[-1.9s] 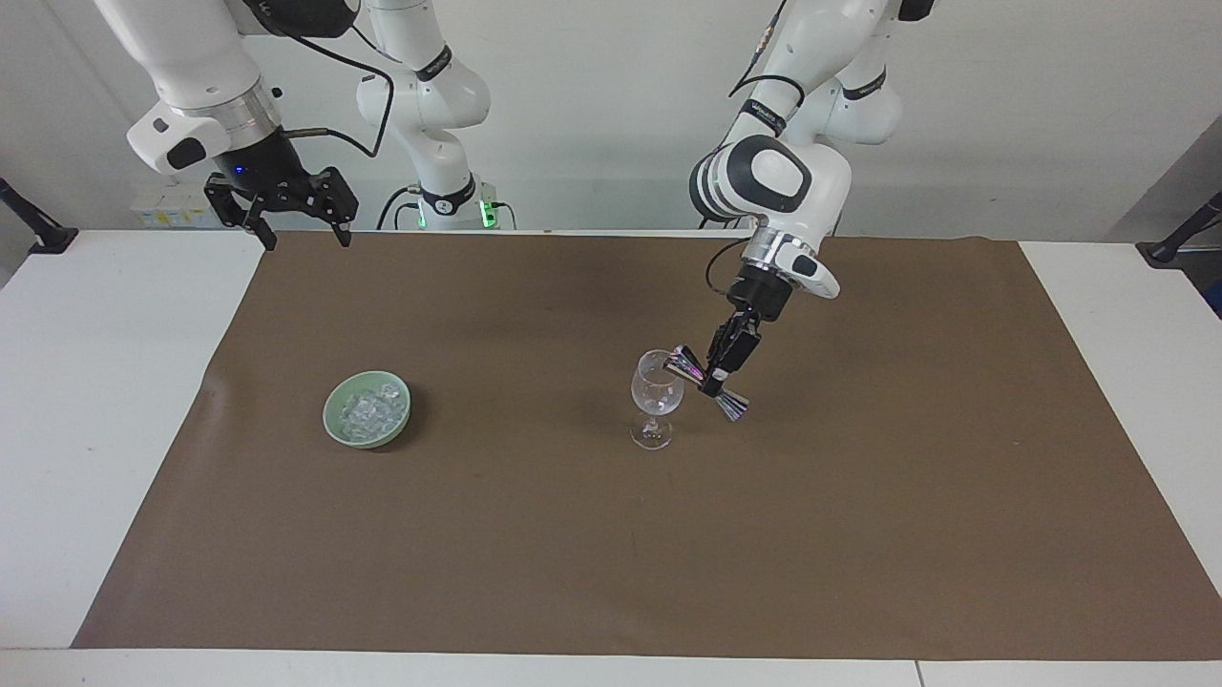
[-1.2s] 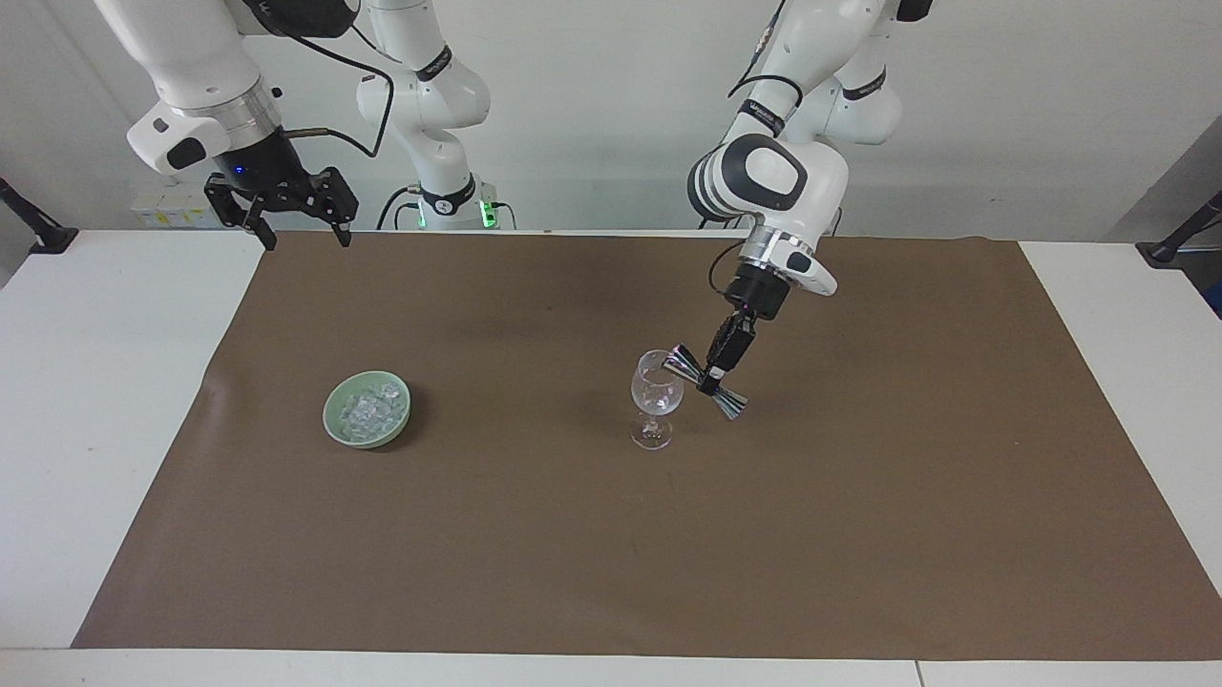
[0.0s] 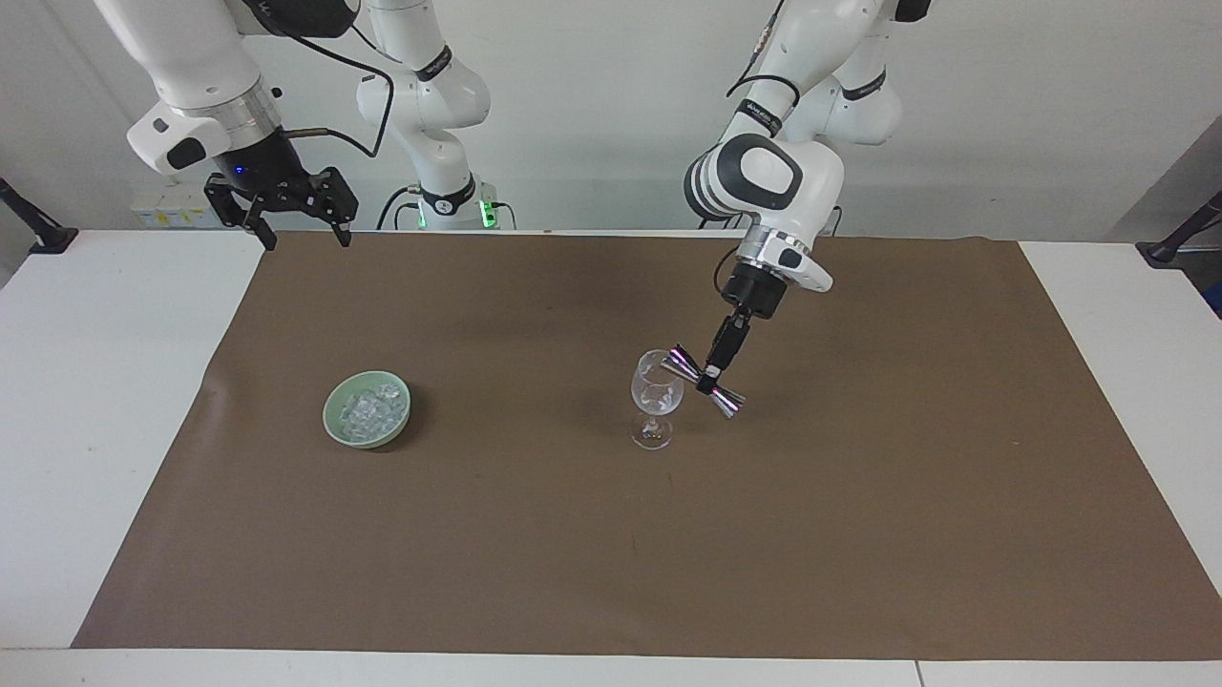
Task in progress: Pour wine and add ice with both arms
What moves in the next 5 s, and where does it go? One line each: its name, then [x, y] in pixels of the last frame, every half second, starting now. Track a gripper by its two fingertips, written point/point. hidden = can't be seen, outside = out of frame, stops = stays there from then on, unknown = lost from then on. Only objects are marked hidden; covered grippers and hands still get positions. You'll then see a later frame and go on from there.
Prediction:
metal jigger: [705, 384] [705, 384] [705, 384] [704, 383] [702, 382] [702, 383] [704, 383] [700, 377] [695, 373] [719, 377] [802, 380]
robot's left gripper: [705, 393]/[704, 392] [704, 393]/[704, 393] [705, 393]/[705, 393] [706, 394]/[707, 394] [702, 392]/[703, 392] [702, 393]/[704, 394] [706, 393]/[709, 394] [701, 386]/[704, 389] [696, 382]/[701, 385] [717, 388]/[720, 390] [804, 391]/[800, 393]

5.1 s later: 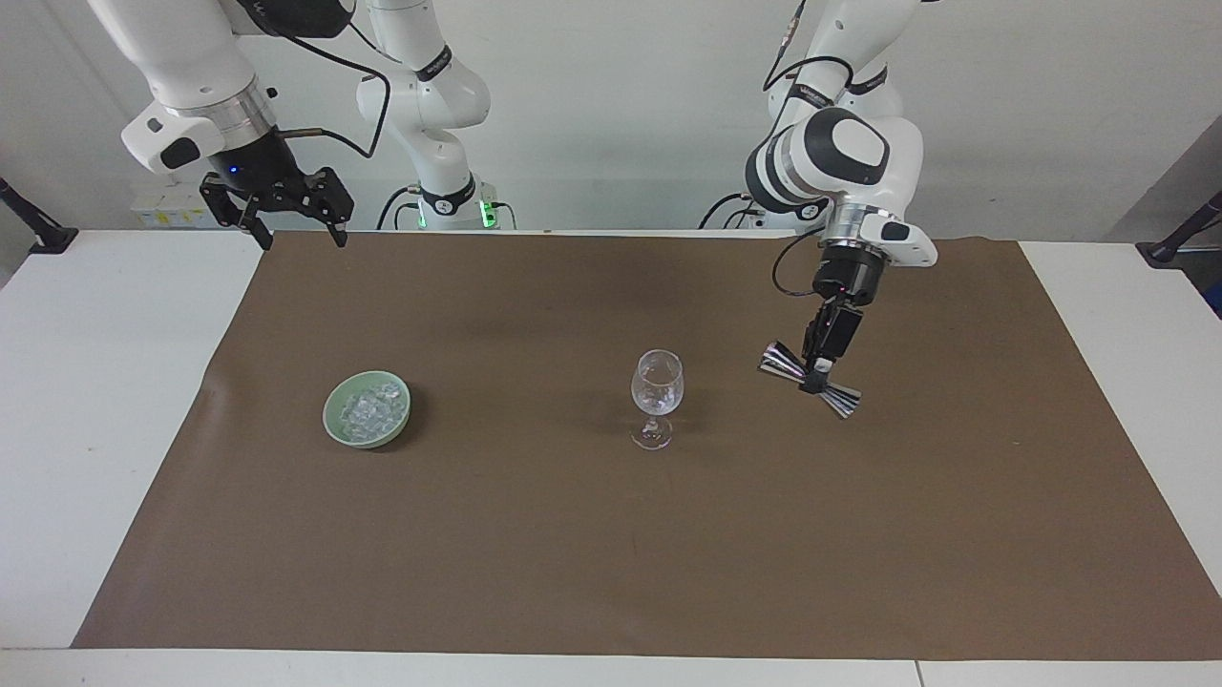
metal jigger: [812, 380] [921, 366] [982, 365] [1008, 384] [1009, 402] [1010, 419] [1009, 432] [1010, 439] stops
robot's left gripper: [814, 390]/[809, 392] [935, 377]/[920, 377] [997, 382]/[979, 380] [1018, 402]/[1001, 399] [1020, 421]/[1004, 417] [1020, 441]/[1005, 437] [1014, 448]/[999, 444] stops
robot's right gripper: [270, 244]/[340, 242] [285, 294]/[353, 291] [317, 352]/[380, 336] [332, 394]/[388, 370] [334, 423]/[385, 395] [347, 423]/[385, 401] [351, 422]/[382, 404] [346, 421]/[378, 404] stops

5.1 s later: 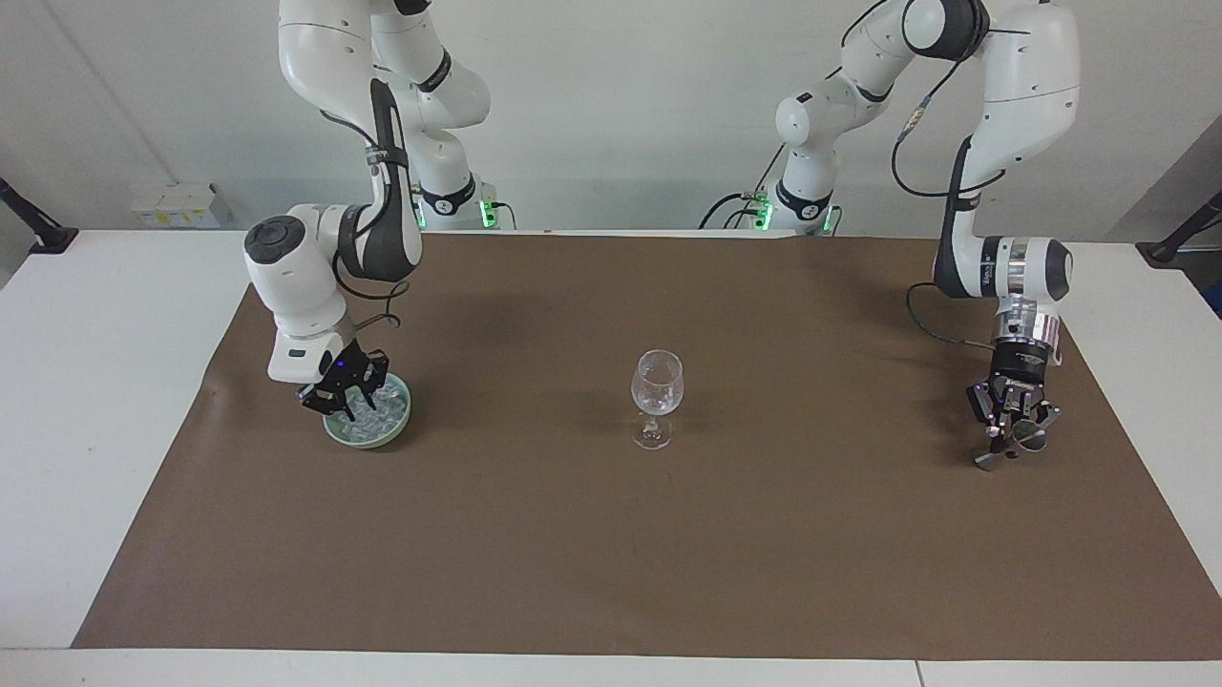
clear ice cube: [363, 412] [361, 407] [376, 390] [427, 370] [509, 347] [590, 341] [637, 341] [653, 353] [661, 358] [663, 367] [659, 389]
robot's left gripper: [1014, 457]/[1001, 454] [1013, 458]/[1000, 454] [1013, 458]/[999, 454] [1020, 459]/[993, 451] [1032, 458]/[983, 443] [1045, 456]/[987, 439] [1058, 452]/[997, 435] [1066, 447]/[1003, 431] [1059, 439]/[987, 418] [1052, 438]/[987, 409] [1025, 409]/[1008, 374]
robot's right gripper: [352, 418]/[369, 409] [352, 413]/[367, 405] [358, 390]/[374, 384] [418, 369]/[435, 364] [503, 344]/[521, 342] [598, 333]/[615, 331] [634, 340]/[651, 338] [646, 352]/[662, 349] [658, 359]/[675, 356] stops

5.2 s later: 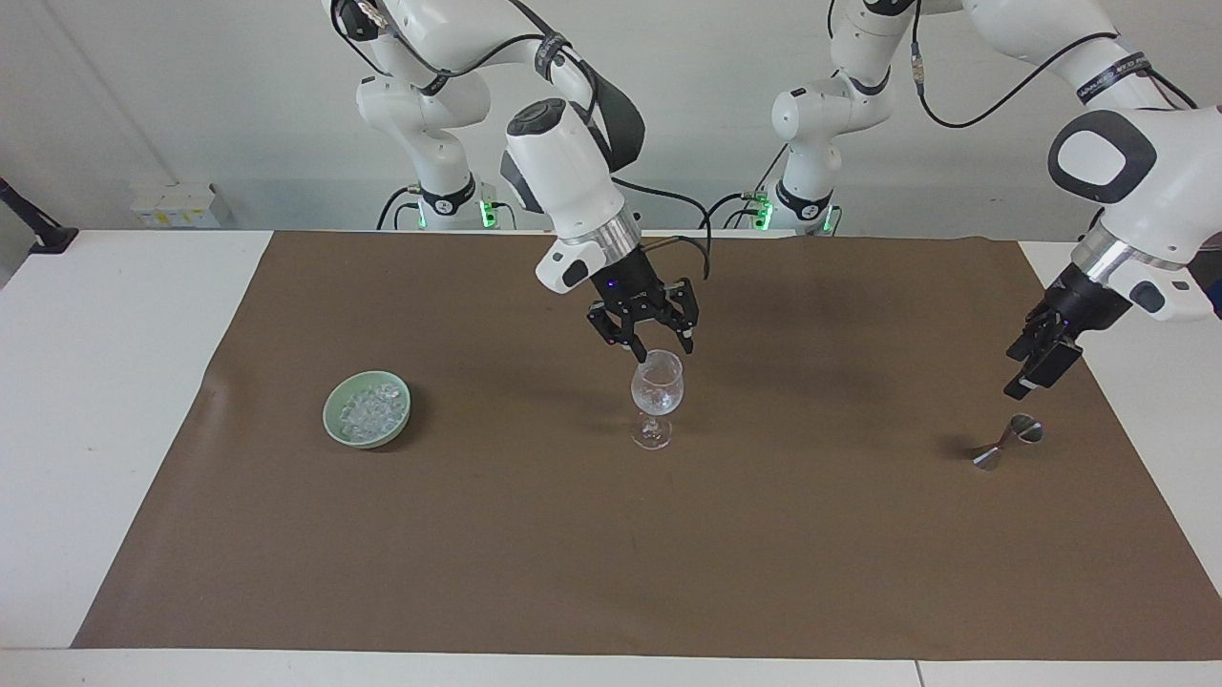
robot's left gripper: [1011, 391]/[1014, 356] [958, 316]/[1005, 296] [957, 288]/[1009, 270] [964, 275]/[1017, 259] [944, 268]/[1000, 254] [937, 269]/[994, 255] [930, 270]/[987, 257] [934, 267]/[996, 261] [930, 265]/[994, 262] stops
robot's right gripper: [645, 360]/[688, 351] [606, 369]/[667, 360] [498, 364]/[563, 367] [415, 336]/[480, 346] [340, 298]/[407, 309] [274, 258]/[344, 268] [253, 232]/[321, 243] [247, 233]/[315, 243] [270, 235]/[334, 242] stops

